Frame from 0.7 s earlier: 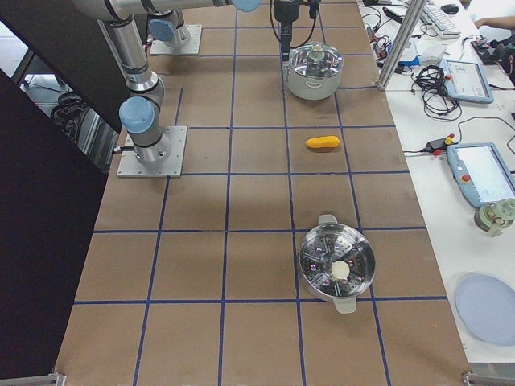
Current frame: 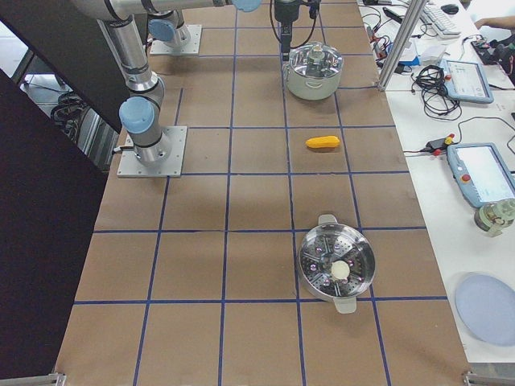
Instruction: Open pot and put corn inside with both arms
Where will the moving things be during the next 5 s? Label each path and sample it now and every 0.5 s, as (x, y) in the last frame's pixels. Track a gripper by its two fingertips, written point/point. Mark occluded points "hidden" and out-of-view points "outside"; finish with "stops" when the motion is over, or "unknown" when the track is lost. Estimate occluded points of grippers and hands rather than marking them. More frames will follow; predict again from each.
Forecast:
glass pot lid: (315, 60) (315, 60) (315, 60) (315, 60) (315, 60) (315, 60) (317, 46) (317, 36) (315, 29) (313, 27) (311, 32)
robot's left gripper: outside outside (310, 15)/(311, 26) (316, 41)/(316, 52) (316, 44)/(316, 55) (316, 46)/(316, 55) (317, 43)/(318, 49) (318, 16)/(319, 22) (316, 11)/(317, 16) (312, 24)/(313, 29) (307, 23)/(310, 32)
robot's right gripper: (287, 45)/(286, 60) (287, 45)/(286, 60) (287, 44)/(286, 60) (287, 44)/(286, 60) (287, 45)/(286, 60) (287, 45)/(286, 60) (287, 45)/(286, 60) (287, 45)/(286, 60) (290, 52)/(290, 68) (310, 81)/(313, 96) (329, 114)/(333, 128)

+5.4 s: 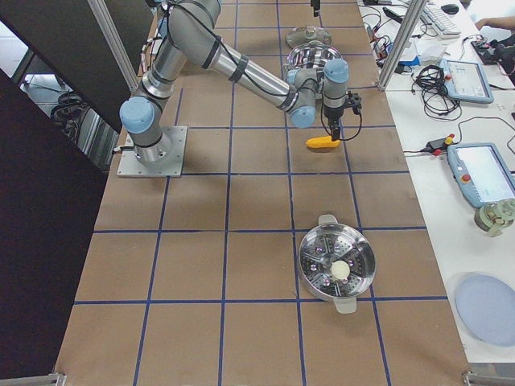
yellow corn cob: (323, 142) (324, 137) (326, 125) (326, 98) (323, 57) (323, 61) (321, 69) (319, 72) stops
robot's left gripper: (310, 4)/(313, 14) outside outside outside stops
robot's right gripper: (331, 126)/(334, 140) (327, 135)/(328, 145) (327, 135)/(328, 141) (331, 88)/(333, 94) (325, 55)/(327, 61) (325, 58)/(326, 63) (323, 66)/(325, 71) (322, 57)/(324, 69) (312, 31)/(314, 45) (289, 33)/(289, 48) (274, 39)/(274, 54)

